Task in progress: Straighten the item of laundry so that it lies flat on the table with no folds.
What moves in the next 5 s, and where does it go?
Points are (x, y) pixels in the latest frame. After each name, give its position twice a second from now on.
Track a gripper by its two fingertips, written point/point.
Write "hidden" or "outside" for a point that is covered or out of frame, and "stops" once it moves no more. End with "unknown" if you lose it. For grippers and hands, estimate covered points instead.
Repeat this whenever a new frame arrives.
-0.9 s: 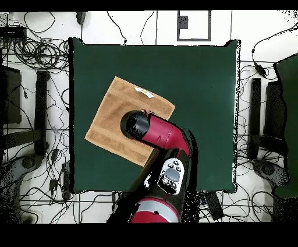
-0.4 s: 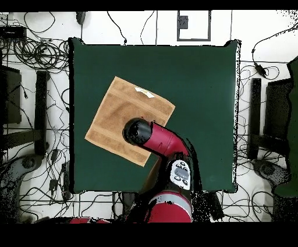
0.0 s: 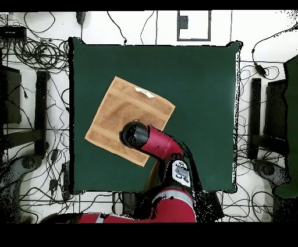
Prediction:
gripper: (137, 127)/(141, 135) (137, 126)/(140, 134) (133, 129)/(137, 137) (132, 136)/(135, 145) (130, 143)/(133, 151) (127, 147)/(130, 155) (126, 147)/(130, 155) (126, 147)/(130, 155) (122, 146)/(126, 153) (118, 145)/(123, 153) (131, 135)/(136, 143)

